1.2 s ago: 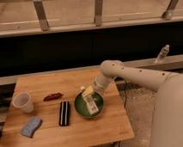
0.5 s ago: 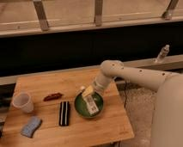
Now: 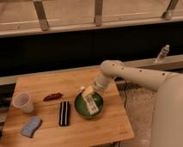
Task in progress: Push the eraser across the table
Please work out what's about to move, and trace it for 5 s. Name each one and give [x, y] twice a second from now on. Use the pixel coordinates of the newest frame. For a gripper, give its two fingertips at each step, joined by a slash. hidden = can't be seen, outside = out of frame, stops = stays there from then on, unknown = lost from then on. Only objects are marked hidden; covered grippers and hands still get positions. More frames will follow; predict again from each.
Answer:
robot's right gripper: [83, 98]/[98, 95] [83, 98]/[98, 95] [83, 98]/[98, 95] [81, 95]/[97, 91] [74, 95]/[91, 87] [77, 94]/[87, 89] [82, 92]/[83, 91] [69, 98]/[70, 97] [66, 101]/[67, 100] [65, 103]/[66, 102] [64, 110]/[65, 109]

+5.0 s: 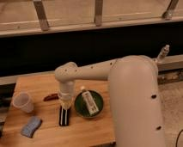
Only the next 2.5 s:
black striped eraser: [64, 114] [64, 114] [64, 114] [64, 114] [59, 116] [53, 119]
green bowl: [89, 104] [89, 104] [90, 104] [93, 103] stops
white tube: [90, 102] [90, 102] [91, 101] [93, 100] stops
robot's right gripper: [64, 110]/[65, 109] [67, 112]/[68, 112] [69, 114]/[70, 113] [70, 114]/[71, 113] [58, 114]/[59, 114] [53, 117]/[53, 116]

